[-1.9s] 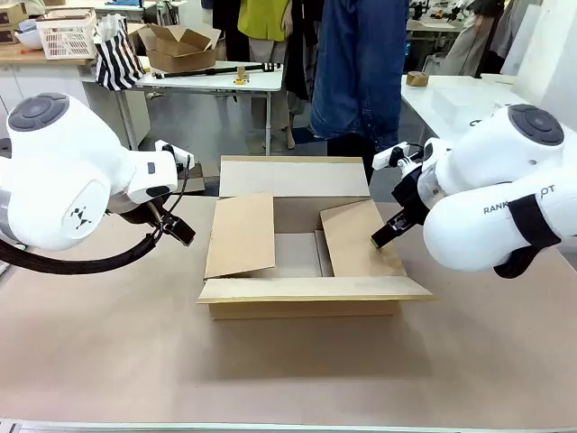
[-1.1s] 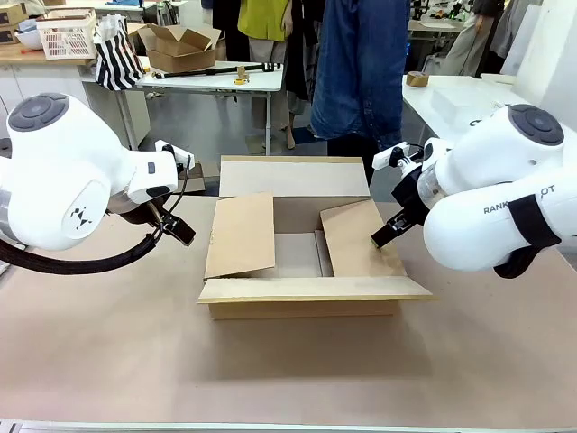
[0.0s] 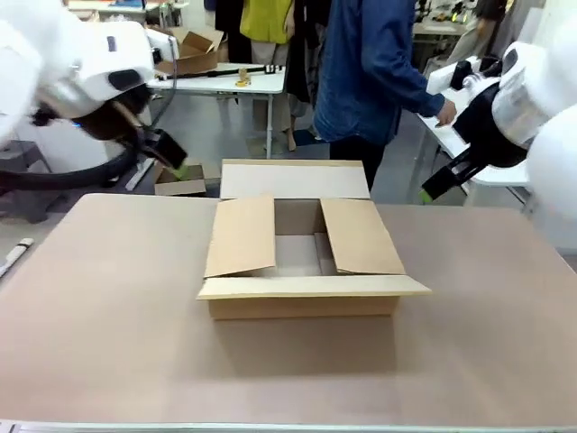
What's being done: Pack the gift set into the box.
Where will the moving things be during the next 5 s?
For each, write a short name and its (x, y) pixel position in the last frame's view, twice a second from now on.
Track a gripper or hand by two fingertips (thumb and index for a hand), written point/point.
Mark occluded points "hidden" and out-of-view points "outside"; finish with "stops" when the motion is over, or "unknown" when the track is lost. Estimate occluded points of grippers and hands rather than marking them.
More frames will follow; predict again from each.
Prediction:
gray pouch with black zipper: hidden (508, 128) (509, 129) (499, 97) (476, 80) (465, 86) (463, 92) stops
hand on the left: (450, 121)/(440, 126) (509, 100)/(499, 108) (514, 109)/(516, 115) (509, 85)/(518, 89) (489, 67)/(496, 73) (477, 70)/(482, 76) (472, 80)/(475, 86) (471, 84)/(474, 89) (489, 87)/(491, 94) (520, 92)/(520, 100) (531, 113)/(528, 123)
robot's left gripper: (181, 171)/(140, 150) (183, 198)/(145, 176) (174, 168)/(157, 178) (147, 116)/(155, 165) (145, 120)/(152, 169) (145, 121)/(152, 169) (147, 121)/(152, 169) (251, 132)/(206, 158) (268, 166)/(216, 176) (268, 166)/(216, 176) (266, 177)/(214, 182)
robot's right gripper: (458, 171)/(420, 194) (541, 159)/(486, 183) (523, 194)/(486, 178) (476, 132)/(485, 62) (479, 136)/(486, 68) (479, 140)/(484, 73) stops

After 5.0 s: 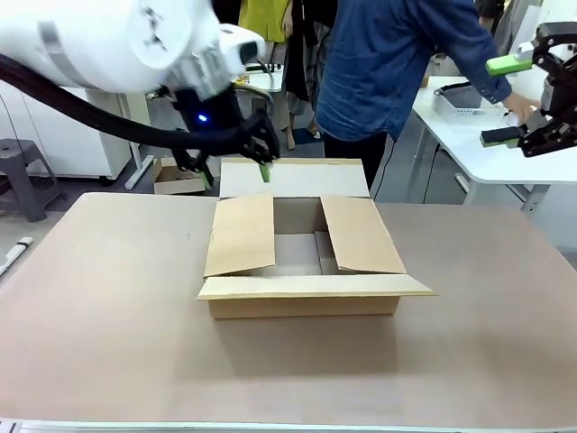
hand on the left: (531, 113)/(528, 123) (539, 85)/(537, 94) (500, 93)/(504, 101) (476, 97)/(482, 105) (475, 97)/(480, 105) (479, 97)/(481, 105) (501, 94)/(499, 104) (512, 92)/(507, 100) (517, 90)/(508, 96) outside outside
robot's left gripper: (266, 177)/(214, 182) (298, 228)/(251, 223) (291, 231)/(250, 222) (275, 243)/(237, 230) (259, 234)/(222, 218) (244, 215)/(204, 198) (229, 202)/(185, 188) (216, 196)/(168, 189) (191, 197)/(142, 199) (194, 207)/(152, 223) (196, 208)/(154, 224)

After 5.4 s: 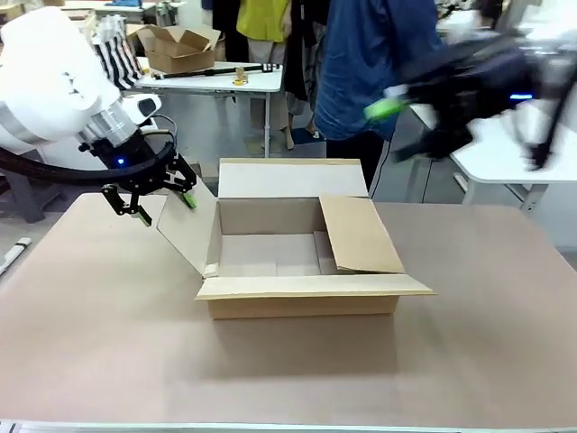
brown cardboard box: (300, 245) (300, 245) (300, 245) (315, 244) (315, 244) (319, 245) stops
robot's right gripper: (388, 164)/(363, 124) (333, 210)/(294, 206) (336, 216)/(292, 224) (383, 226)/(340, 237) (372, 234)/(330, 243) (386, 224)/(342, 234) (410, 206)/(363, 218) (426, 204)/(377, 214) (386, 225)/(341, 234) (394, 225)/(353, 243) (397, 218)/(356, 237)

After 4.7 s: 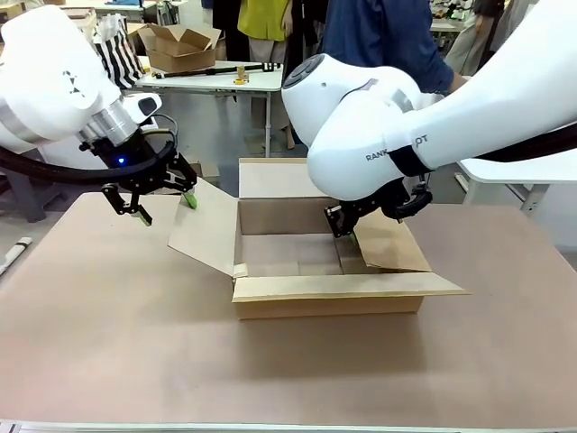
hand on the left: (468, 88)/(472, 96) outside outside outside (458, 97)/(460, 106) (403, 143)/(400, 151) (385, 166)/(381, 173) (389, 168)/(384, 175) (395, 176)/(390, 184) (409, 182)/(399, 190) (404, 179)/(396, 187)
robot's right gripper: (397, 222)/(357, 241) (401, 213)/(360, 232) (418, 200)/(374, 219) (441, 202)/(395, 213) (459, 207)/(414, 205) (457, 209)/(411, 207) (492, 211)/(448, 200) (489, 230)/(448, 215) (489, 224)/(448, 210) stops

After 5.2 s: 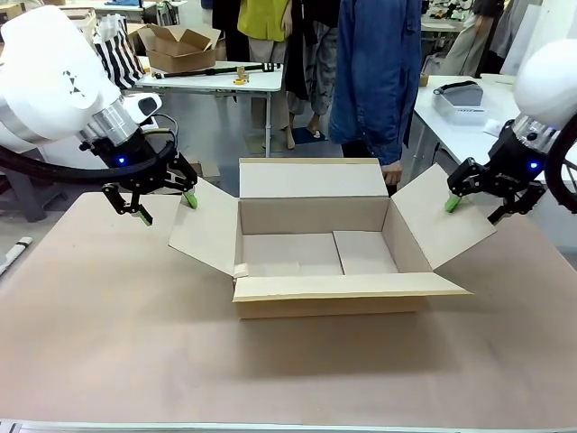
white perforated plastic basket: (468, 106) (468, 106) (468, 106) (468, 106) (469, 102) (472, 93) (471, 88) (455, 92) (429, 102) (403, 112) (382, 123)
gray pouch with black zipper: (463, 97) (463, 97) (463, 97) (463, 97) (464, 93) (468, 84) (469, 79) (459, 83) (442, 93) (424, 102) (408, 113)
white digital clock: hidden hidden hidden hidden hidden hidden hidden hidden hidden (354, 113) (340, 116)
hand on the left: (399, 177)/(393, 185) (406, 167)/(399, 174) (428, 150)/(423, 158) (463, 122)/(457, 129) (488, 104)/(483, 111) (491, 93)/(488, 101) (480, 88)/(477, 96) (448, 87)/(444, 96) (401, 90)/(398, 99) (353, 93)/(351, 102) (318, 95)/(316, 104)
hand on the right: outside outside outside outside outside outside (453, 64)/(463, 65) (450, 70)/(460, 72) (444, 79)/(455, 85) (438, 89)/(451, 97) (432, 102)/(444, 115)

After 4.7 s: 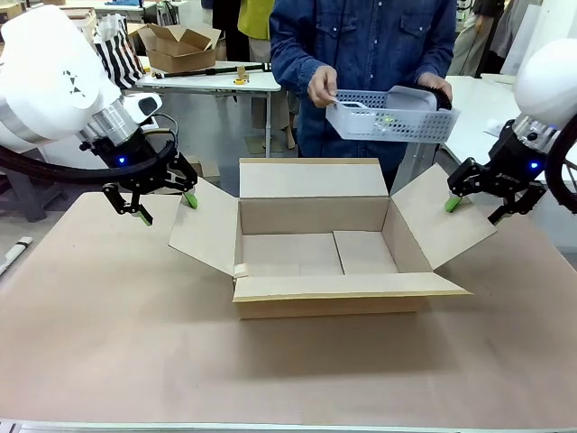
white perforated plastic basket: (392, 115) (371, 136) (344, 172) (331, 221) (325, 244) stops
gray pouch with black zipper: (417, 106) (399, 126) (379, 162) (365, 212) (358, 237) stops
white digital clock: (354, 113) (328, 130) (300, 167) (288, 220) (283, 246) stops
white marker with black cap: hidden hidden (328, 179) (315, 229) (309, 253) stops
black highlighter with yellow cap: (390, 125) (374, 146) (353, 180) (340, 227) (333, 251) stops
hand on the left: (334, 94)/(333, 103) (304, 105)/(299, 116) (274, 138)/(262, 154) (264, 194)/(251, 213) (261, 219)/(247, 239) (291, 170)/(285, 185) (303, 166)/(298, 178) outside outside outside outside
hand on the right: (435, 93)/(449, 102) (425, 113)/(438, 126) (408, 146)/(420, 159) (389, 196)/(402, 208) (381, 220)/(394, 235) (391, 172)/(395, 186) (387, 184)/(392, 194) (387, 186)/(392, 196) (386, 186)/(391, 197) (389, 189)/(393, 198) (388, 194)/(394, 204)
robot's left gripper: (195, 207)/(153, 223) (195, 207)/(153, 223) (195, 207)/(153, 223) (195, 207)/(153, 223) (195, 207)/(153, 223) (195, 207)/(153, 223) (195, 207)/(153, 223) (195, 207)/(153, 223) (195, 207)/(153, 223) (209, 164)/(171, 191) (97, 64)/(116, 138)
robot's right gripper: (490, 225)/(448, 210) (490, 225)/(448, 210) (490, 225)/(448, 210) (490, 225)/(448, 210) (490, 225)/(448, 210) (490, 225)/(448, 210) (490, 225)/(448, 210) (490, 225)/(448, 210) (490, 225)/(448, 210) (507, 204)/(470, 183) outside

